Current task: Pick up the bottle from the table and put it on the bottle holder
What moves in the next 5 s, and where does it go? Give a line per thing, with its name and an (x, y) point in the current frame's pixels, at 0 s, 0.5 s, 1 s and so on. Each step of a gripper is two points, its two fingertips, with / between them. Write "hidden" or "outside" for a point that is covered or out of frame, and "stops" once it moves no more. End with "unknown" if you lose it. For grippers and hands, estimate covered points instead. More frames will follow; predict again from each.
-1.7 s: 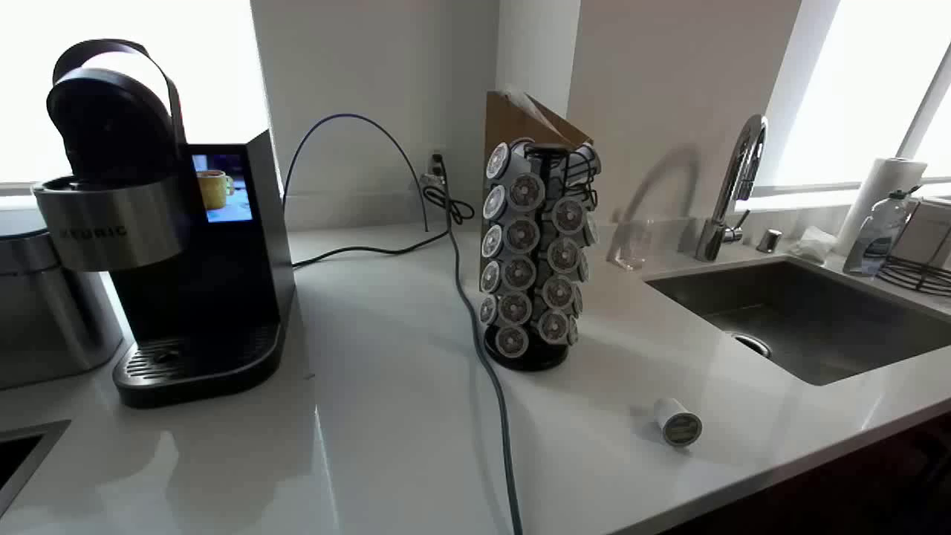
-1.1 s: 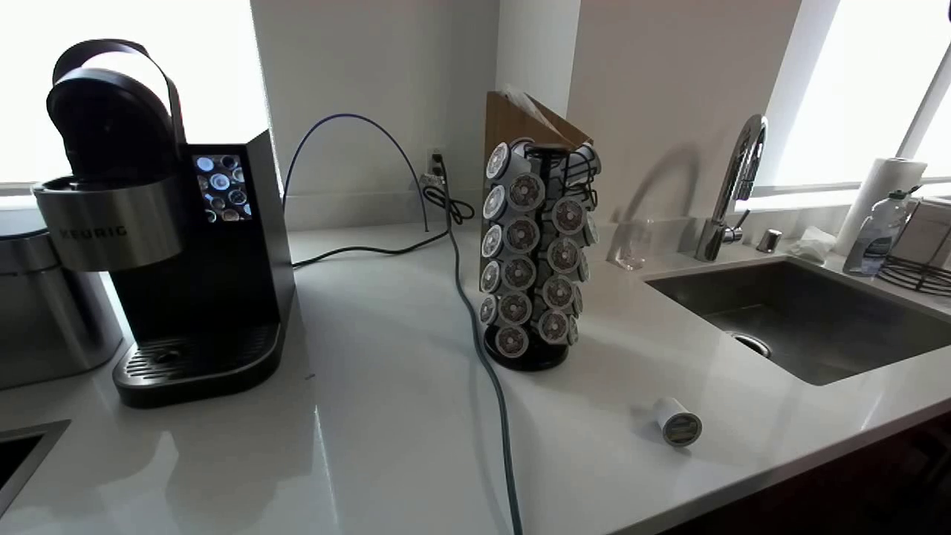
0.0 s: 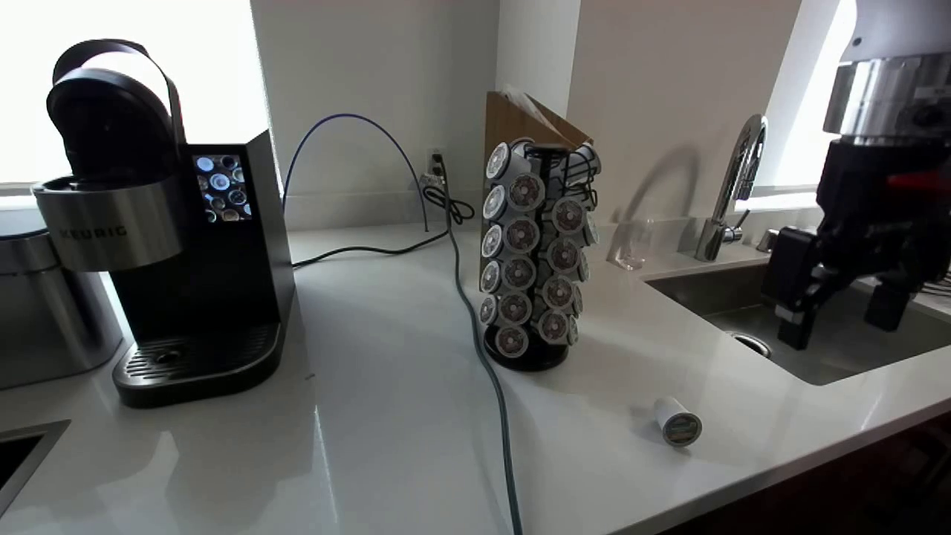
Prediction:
white coffee pod: (678, 422) (678, 422) (678, 422) (678, 422) (678, 422) (678, 422) (678, 422) (681, 423) (681, 413) (696, 362) (719, 302)
gripper: (874, 325)/(794, 343) (869, 327)/(790, 345) (840, 332)/(761, 348) (786, 364)/(711, 370) (749, 379)/(679, 380) (736, 398)/(669, 399) (724, 427)/(659, 426) (712, 434)/(661, 434) (701, 429)/(665, 430) (705, 377)/(673, 383) (788, 289)/(770, 293)

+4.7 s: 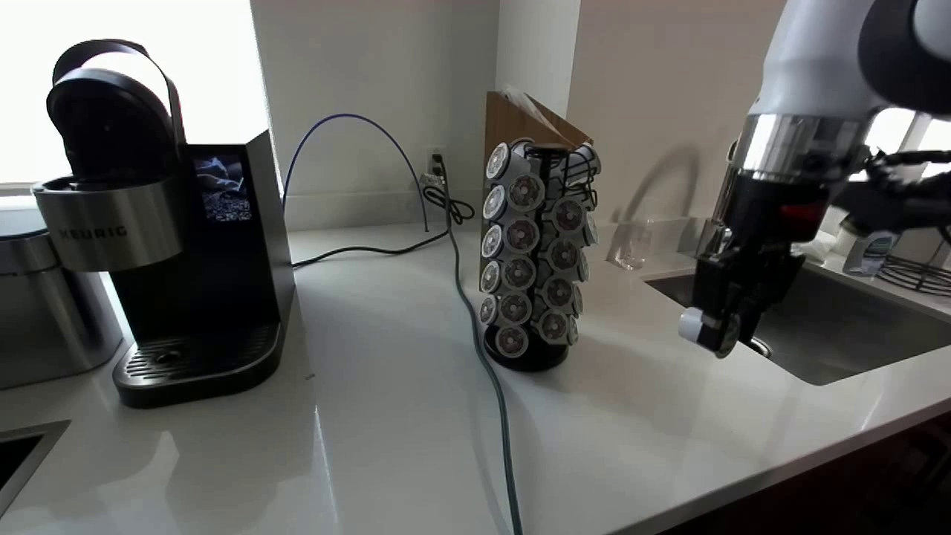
white coffee pod: (709, 330) (728, 277) (748, 224) (744, 188) (696, 185) (647, 182) (626, 187) (613, 186) (604, 186) (595, 185) (589, 182)
gripper: (734, 341)/(706, 349) (800, 265)/(784, 268) (813, 230)/(806, 239) (740, 194)/(738, 204) (690, 195)/(685, 206) (659, 184)/(658, 195) (634, 188)/(637, 199) (620, 188)/(623, 199) (614, 190)/(616, 201) (604, 188)/(605, 199) (596, 177)/(598, 195)

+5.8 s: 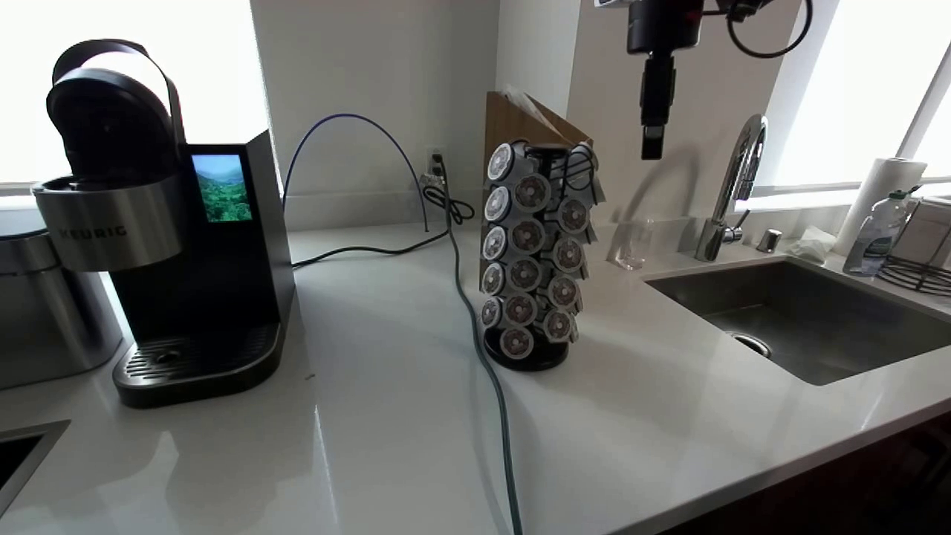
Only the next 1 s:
gripper: (654, 147)/(653, 160) (709, 116)/(688, 129) (696, 97)/(664, 121)

